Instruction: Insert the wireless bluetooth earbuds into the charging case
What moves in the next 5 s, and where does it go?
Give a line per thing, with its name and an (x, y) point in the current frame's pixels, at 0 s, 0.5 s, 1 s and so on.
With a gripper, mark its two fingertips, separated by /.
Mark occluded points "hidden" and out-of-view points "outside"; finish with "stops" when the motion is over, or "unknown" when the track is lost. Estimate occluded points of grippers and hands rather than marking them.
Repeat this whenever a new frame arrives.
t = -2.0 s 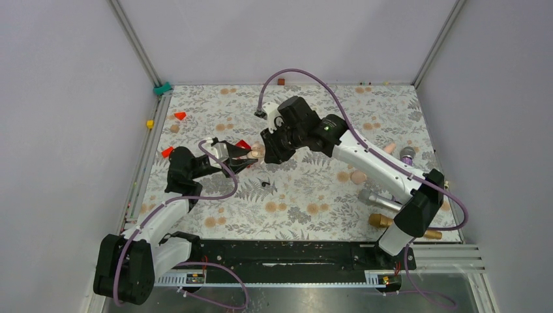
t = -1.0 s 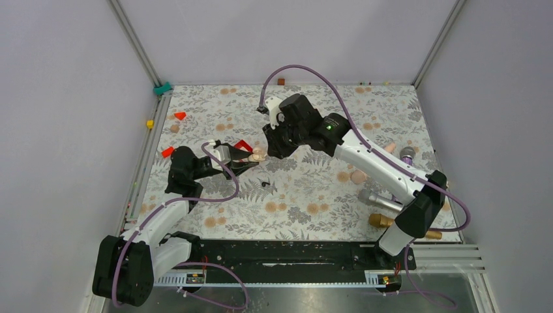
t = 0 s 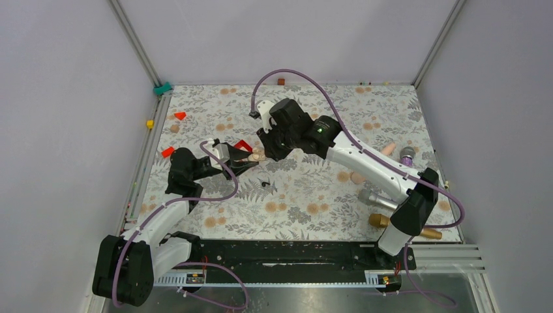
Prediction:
pink earbud charging case: (257, 155) (257, 155) (257, 155) (257, 155) (257, 155) (257, 154) (257, 153) (260, 158) (270, 172) (274, 176) (274, 176)
robot's left gripper: (257, 155)/(259, 161) (257, 155)/(259, 161) (257, 155)/(259, 160) (257, 155)/(259, 160) (257, 155)/(259, 160) (257, 155)/(259, 160) (257, 154)/(259, 160) (259, 157)/(259, 162) (272, 176)/(271, 181) stops
robot's right gripper: (266, 155)/(269, 151) (266, 155)/(269, 152) (266, 155)/(269, 152) (266, 155)/(269, 152) (263, 159)/(269, 154) (259, 163)/(269, 154) (259, 162)/(270, 153) (282, 161)/(288, 132) (302, 190)/(296, 161) (287, 183)/(283, 153) (284, 185)/(280, 155)

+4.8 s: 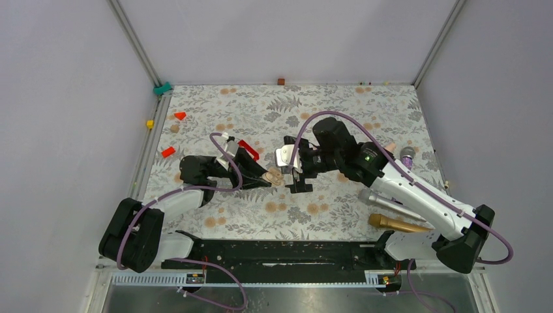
robot's right gripper: (285, 185)/(281, 155) (281, 185)/(278, 155) (278, 185)/(278, 155) (274, 173)/(277, 143) (291, 189)/(285, 158) (282, 183)/(280, 153) (281, 185)/(279, 155) (278, 184)/(278, 154) (273, 180)/(277, 151) (273, 177)/(275, 145) (277, 183)/(276, 153)

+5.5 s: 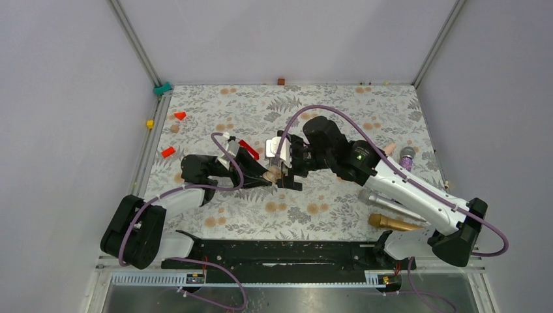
pink earbud charging case: (272, 175) (271, 175) (271, 175) (273, 174) (274, 173) (272, 143) (297, 140) (303, 140) stops
robot's left gripper: (274, 176)/(272, 182) (274, 176)/(272, 182) (274, 177)/(272, 182) (274, 177)/(272, 182) (275, 173)/(274, 178) (268, 140)/(270, 145) (300, 141)/(302, 142) (301, 140)/(308, 141) (284, 138)/(300, 139) (226, 117)/(243, 125) (233, 142)/(246, 147)
robot's right gripper: (276, 182)/(276, 152) (274, 176)/(276, 146) (278, 171)/(282, 141) (281, 165)/(289, 138) (288, 173)/(292, 142) (298, 149)/(313, 123) (331, 117)/(357, 102) (333, 116)/(359, 103) (345, 114)/(372, 104) (351, 147)/(369, 133) (341, 151)/(358, 140)

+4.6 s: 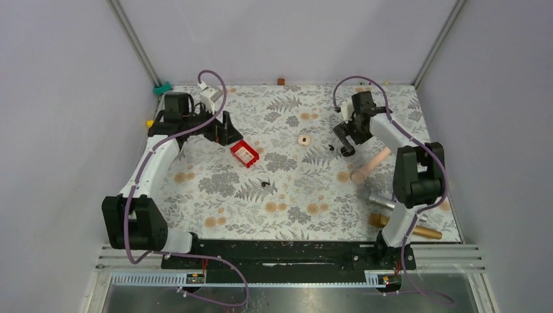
robot's left gripper: (228, 128)/(243, 136) (233, 141)/(246, 148) stops
robot's right gripper: (349, 149)/(367, 136) (341, 153)/(358, 143) (342, 150)/(357, 141) (348, 165)/(359, 151) (352, 158)/(352, 139) (348, 156)/(345, 146) (321, 177)/(313, 168) (305, 190)/(291, 178) (295, 189)/(295, 166) (294, 189)/(305, 170) (297, 191)/(305, 180)

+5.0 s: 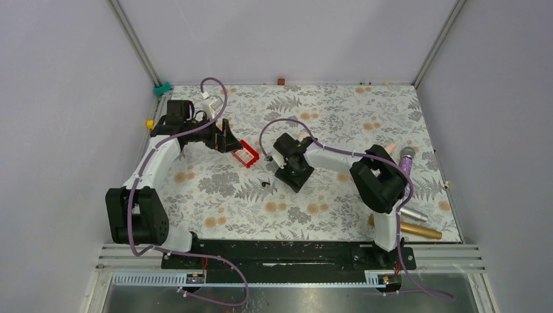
robot's left gripper: (229, 139)/(242, 146) (238, 138)/(249, 146) (246, 109)/(259, 126) (276, 133)/(283, 150) (292, 148)/(298, 159) (298, 154)/(301, 160) (300, 158)/(300, 159) (272, 138)/(272, 141) (274, 153)/(274, 156) (279, 157)/(278, 160) (279, 157)/(279, 161)
robot's right gripper: (297, 190)/(305, 180) (297, 166)/(303, 151) (303, 156)/(309, 139) (303, 164)/(307, 147) (303, 168)/(306, 151) (302, 167)/(304, 150) (301, 170)/(306, 143) (303, 165)/(311, 134) (284, 174)/(289, 148) (281, 165)/(291, 142) (288, 158)/(299, 136)

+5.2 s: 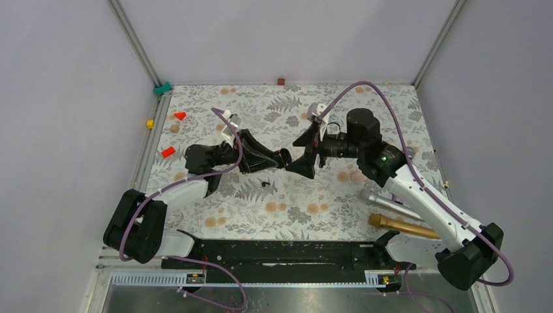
black earbud charging case: (283, 157) (283, 158) (283, 159) (283, 159) (280, 161) stops
robot's left gripper: (279, 157)/(279, 161) (280, 158)/(279, 162) (280, 159)/(279, 163) (280, 160)/(279, 163) (275, 157)/(274, 160) (263, 157)/(262, 161) (272, 167)/(270, 171) (272, 166)/(271, 170) (274, 165)/(273, 169) (274, 165)/(273, 169) (273, 154)/(270, 172)
robot's right gripper: (286, 167)/(293, 144) (286, 158)/(297, 138) (292, 152)/(305, 132) (288, 157)/(298, 138) (291, 156)/(303, 135) (289, 150)/(297, 133) (284, 162)/(283, 150) (283, 167)/(282, 154) (280, 169)/(280, 157) (279, 165)/(280, 162) (288, 163)/(288, 160)

